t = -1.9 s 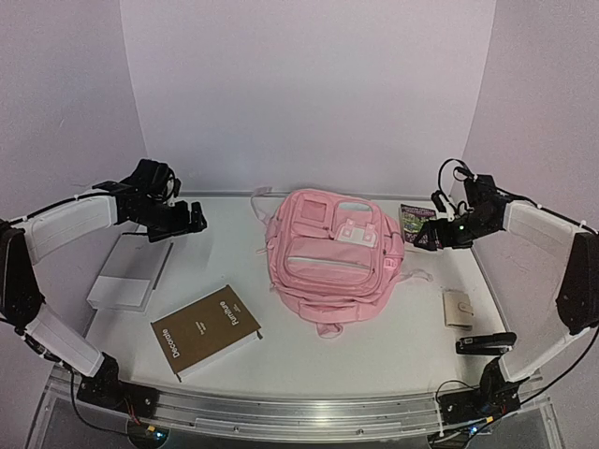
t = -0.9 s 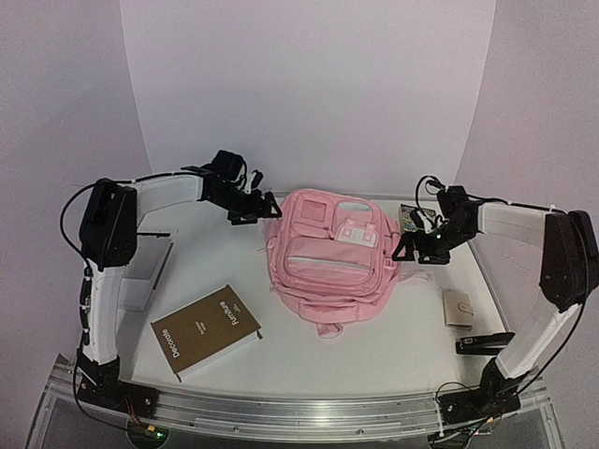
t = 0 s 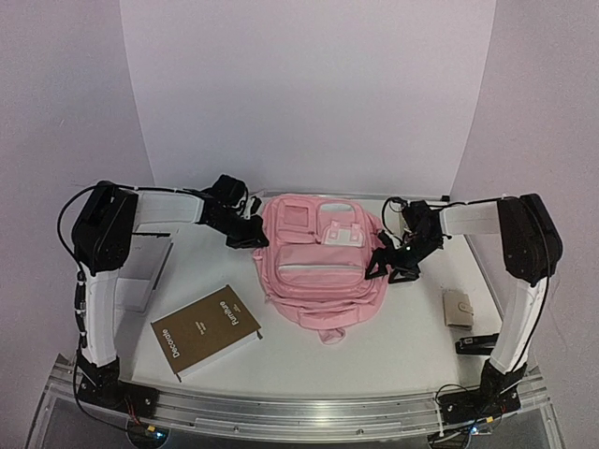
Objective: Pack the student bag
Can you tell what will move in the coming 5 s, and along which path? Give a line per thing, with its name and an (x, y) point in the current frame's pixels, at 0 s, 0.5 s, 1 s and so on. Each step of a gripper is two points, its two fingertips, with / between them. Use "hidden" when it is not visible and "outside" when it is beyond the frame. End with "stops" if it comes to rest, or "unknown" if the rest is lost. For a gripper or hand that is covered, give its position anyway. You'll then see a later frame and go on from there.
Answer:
pink backpack: (321, 261) (316, 254) (311, 248) (312, 249) (311, 248) (311, 248) (310, 246) stops
left gripper: (269, 245)/(269, 242) (266, 248)/(265, 245) (263, 251)/(262, 247) (268, 251)/(267, 247) (243, 242)/(252, 228) (216, 252)/(237, 231) (219, 256)/(232, 243) (227, 260)/(230, 256) (241, 260)/(241, 256) (253, 260)/(253, 257) (259, 258)/(259, 255)
right gripper: (365, 278)/(388, 283) (362, 252)/(375, 255) (357, 230)/(360, 233) (317, 277)/(321, 281) (275, 275)/(279, 279) (265, 268)/(268, 273) (271, 257)/(274, 261) (279, 244)/(282, 248) (278, 241)/(281, 245) stops

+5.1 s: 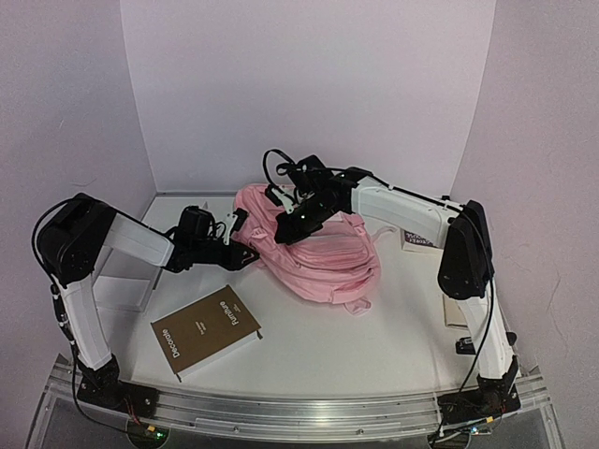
pink backpack: (307, 243) (307, 243) (305, 244) (303, 245) (302, 247) (301, 249) (300, 250) (300, 250) (294, 245) stops
left gripper: (259, 257)/(259, 254) (266, 263)/(266, 260) (274, 276)/(274, 273) (274, 282)/(273, 279) (270, 283)/(270, 280) (267, 284)/(266, 280) (265, 284)/(264, 281) (264, 284)/(264, 281) (265, 281)/(265, 277) (274, 288)/(274, 284) (276, 290)/(276, 286)
right gripper: (275, 239)/(278, 242) (275, 236)/(278, 240) (270, 238)/(273, 241) (267, 245)/(269, 249) (265, 255)/(268, 259) (263, 265)/(266, 268) (265, 270)/(268, 273) (270, 269)/(272, 272) (261, 254)/(264, 256) stops

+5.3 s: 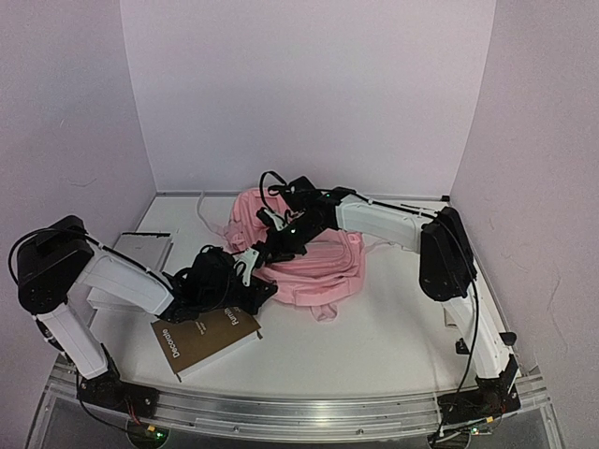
left gripper: (277, 291)/(277, 287) (298, 298)/(299, 294) (303, 292)/(304, 289) (275, 263)/(275, 259) (255, 247)/(255, 241) (248, 244)/(248, 239) (249, 242)/(249, 238) (257, 251)/(258, 246) (268, 272)/(268, 268) (280, 286)/(280, 283) (280, 286)/(279, 283)
right gripper: (261, 259)/(264, 262) (263, 256)/(266, 259) (271, 256)/(274, 259) (290, 260)/(292, 263) (293, 276)/(300, 280) (287, 292)/(295, 297) (290, 294)/(294, 297) (298, 291)/(301, 294) (303, 288)/(306, 291) stops

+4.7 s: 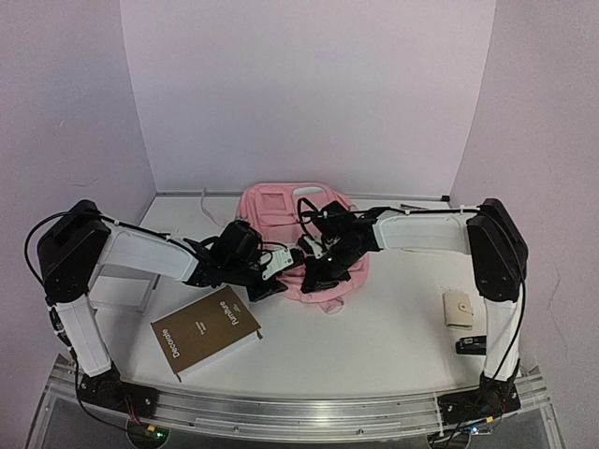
pink backpack: (302, 242) (302, 242) (299, 242) (297, 247) (295, 250) (294, 252) (294, 252) (294, 252) (291, 253) (287, 254) (286, 254)
left gripper: (286, 289)/(285, 286) (275, 284)/(274, 281) (263, 279)/(262, 276) (281, 285)/(280, 282) (292, 289)/(291, 286) (293, 288)/(292, 285) (293, 288)/(292, 285) (292, 288)/(291, 285) (277, 280)/(276, 277) (299, 293)/(298, 290) (299, 289)/(298, 286)
right gripper: (301, 290)/(304, 293) (307, 285)/(310, 288) (319, 281)/(321, 284) (313, 289)/(316, 292) (311, 297)/(314, 300) (313, 300)/(316, 302) (311, 300)/(314, 303) (318, 298)/(321, 300) (348, 284)/(350, 288) (340, 285)/(343, 287) (345, 275)/(347, 277)

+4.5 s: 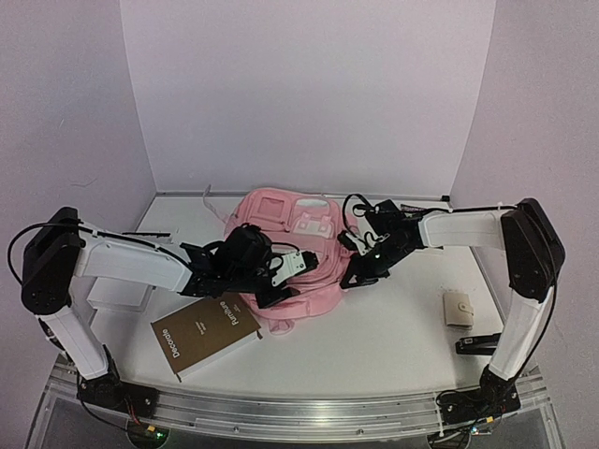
pink backpack: (287, 254) (286, 254) (285, 255) (284, 256) (297, 236) stops
grey and white book: (132, 270) (132, 270) (132, 270) (132, 270) (132, 270) (132, 270) (132, 270) (132, 270) (134, 269) (149, 257) (175, 243)
left gripper: (299, 294)/(298, 290) (299, 289)/(298, 286) (299, 285)/(298, 282) (299, 281)/(298, 278) (309, 256)/(307, 253) (270, 259)/(279, 234) (210, 267)/(160, 261) (176, 280)/(139, 272) (163, 280)/(149, 275) (175, 263)/(163, 255) (193, 241)/(182, 231)
right gripper: (340, 285)/(343, 288) (344, 275)/(347, 278) (349, 265)/(351, 268) (353, 255)/(355, 258) (360, 228)/(362, 231) (355, 220)/(357, 223) (343, 232)/(345, 235) (340, 239)/(343, 242) stops

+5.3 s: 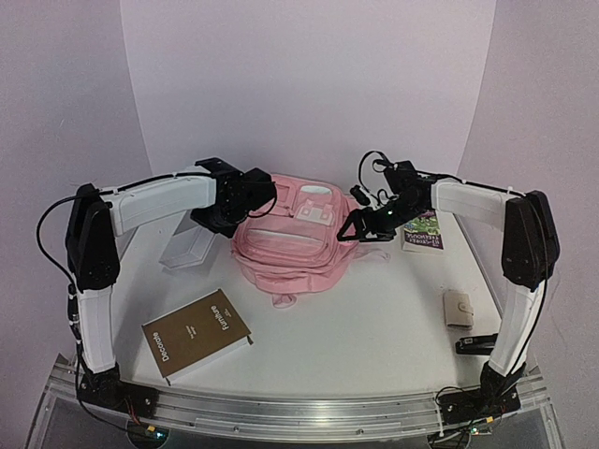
grey and white book: (194, 235) (227, 231) (261, 228) (295, 224) (308, 247) (318, 259) (322, 263) (323, 264) (323, 258) (324, 253) (322, 260)
left gripper: (206, 227)/(194, 218) (228, 223)/(220, 216) (250, 219)/(246, 214) (271, 214)/(272, 211) (278, 234)/(280, 231) (283, 244)/(285, 240) (282, 241)/(285, 237) (276, 235)/(279, 229) (266, 230)/(268, 224) (255, 225)/(256, 219) (261, 235)/(263, 230)
right gripper: (337, 238)/(340, 240) (351, 231)/(354, 234) (366, 224)/(368, 227) (380, 217)/(383, 221) (381, 216)/(387, 239) (376, 227)/(381, 250) (372, 243)/(374, 248) (370, 240)/(374, 245) (371, 234)/(375, 239) (371, 228)/(376, 234) (368, 233)/(372, 239)

